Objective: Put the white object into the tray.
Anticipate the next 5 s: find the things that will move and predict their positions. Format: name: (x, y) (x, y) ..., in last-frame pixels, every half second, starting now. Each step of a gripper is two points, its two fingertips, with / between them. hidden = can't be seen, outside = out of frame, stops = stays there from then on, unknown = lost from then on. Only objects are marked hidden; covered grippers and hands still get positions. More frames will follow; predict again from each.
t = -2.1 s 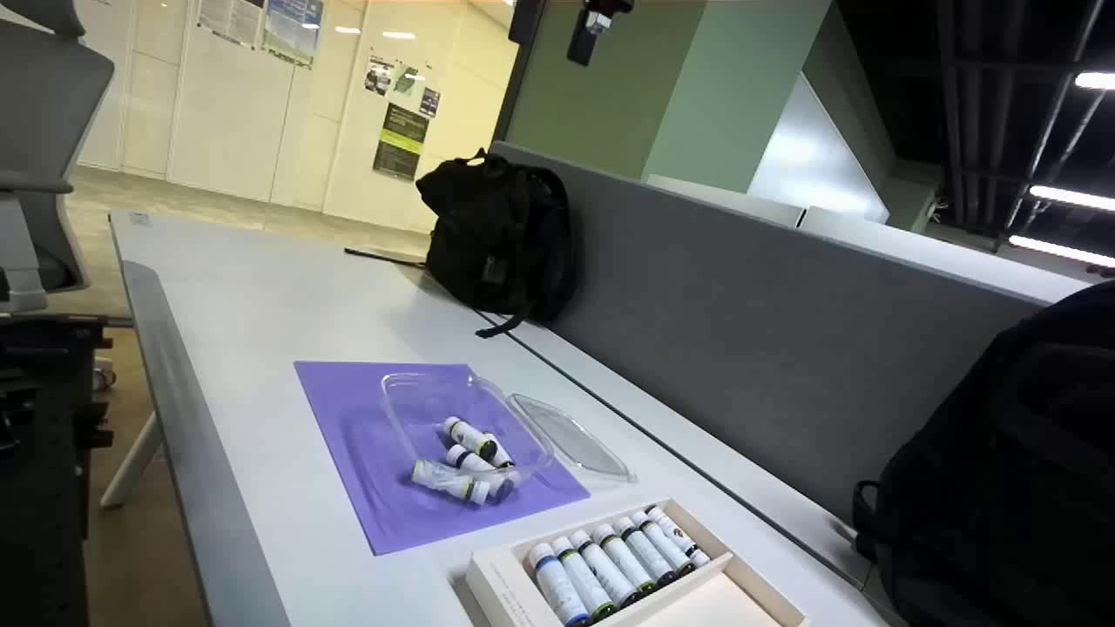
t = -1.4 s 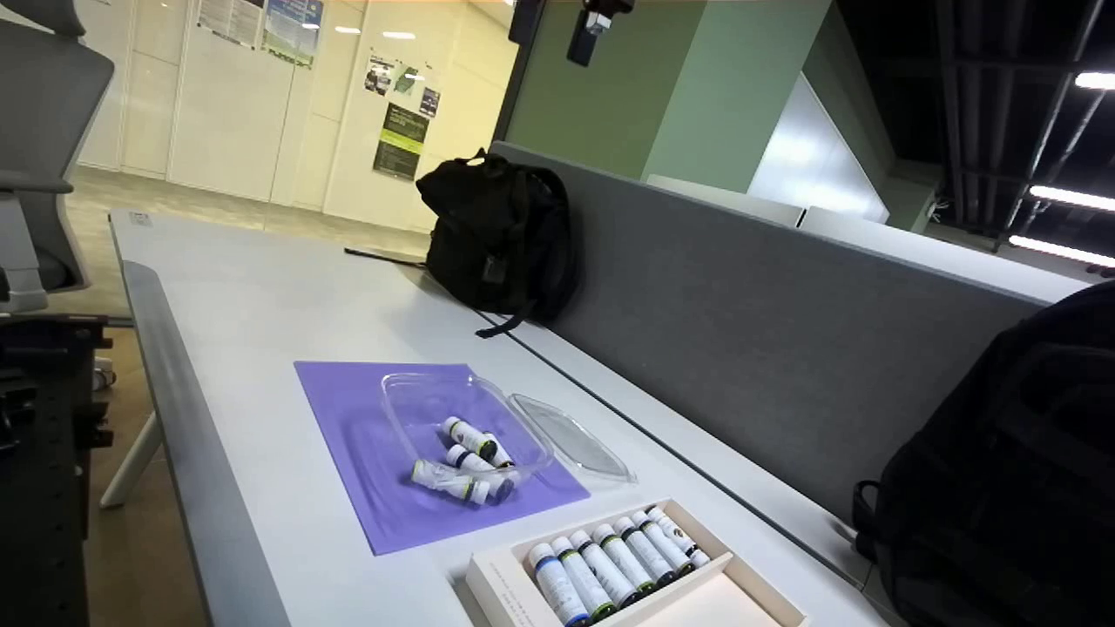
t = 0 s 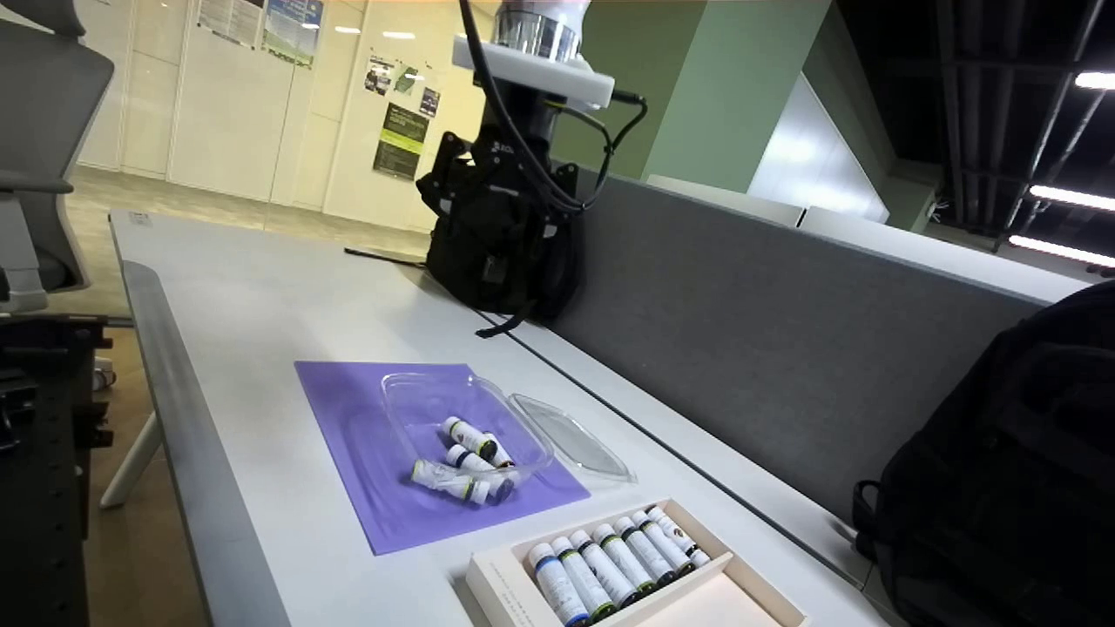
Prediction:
white tube with green cap: (470, 437) (470, 437) (470, 437) (470, 437) (470, 437) (470, 437) (470, 437) (469, 436) (466, 435) (464, 434) (492, 389)
gripper: (533, 255)/(456, 238) (536, 265)/(458, 252) (531, 332)/(460, 325) (535, 366)/(472, 363) (521, 379)/(459, 375) (501, 407)/(444, 410) (494, 420)/(437, 427) (481, 430)/(448, 435) (471, 433)/(457, 436) (473, 428)/(458, 430) (501, 364)/(485, 363)

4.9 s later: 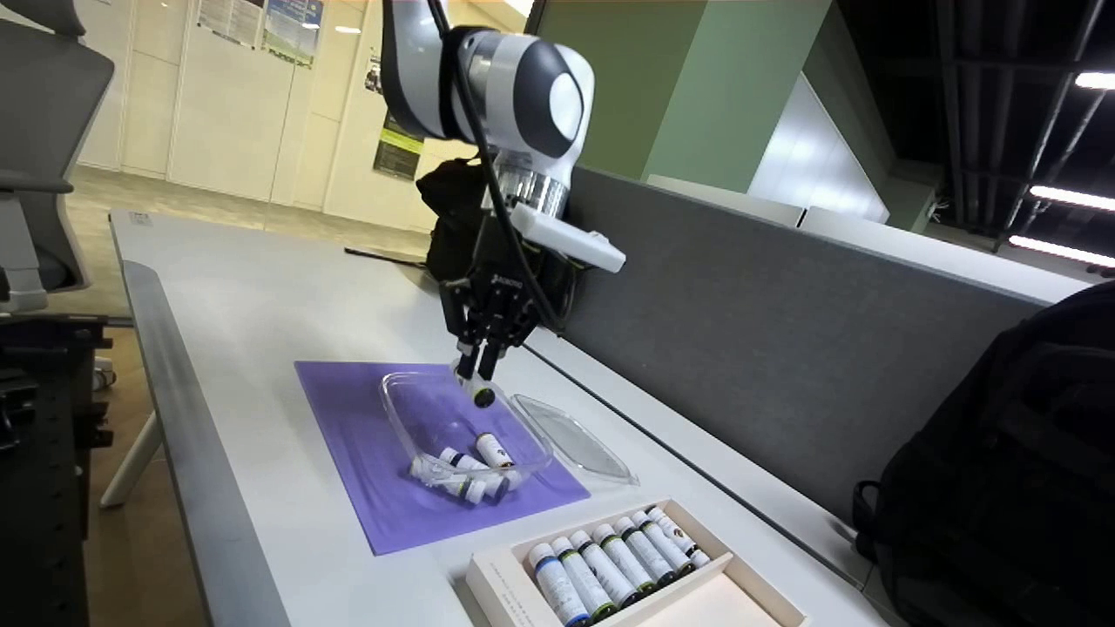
white tube with green cap: (474, 381) (542, 410) (627, 512) (671, 556) (684, 577) (692, 595) hidden hidden hidden hidden (641, 623)
gripper: (482, 378)/(467, 377) (552, 388)/(534, 387) (632, 496)/(610, 502) (689, 541)/(665, 549) (685, 547)/(661, 556) (701, 571)/(681, 582) (686, 619)/outside (666, 624)/outside outside outside (681, 588)/(630, 612)

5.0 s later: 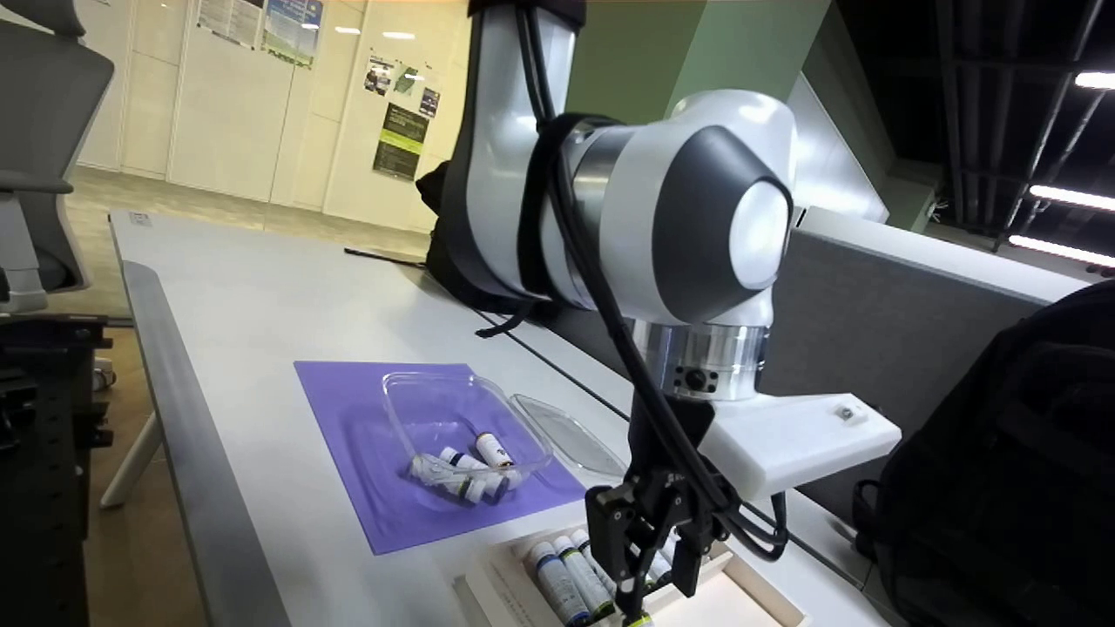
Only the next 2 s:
white tube with green cap: (641, 623) (661, 619) (698, 606) (734, 599) (754, 595)
gripper: (681, 588)/(630, 612) (642, 510)/(637, 511) (652, 534)/(651, 534) (693, 562)/(692, 562) (714, 584)/(714, 584)

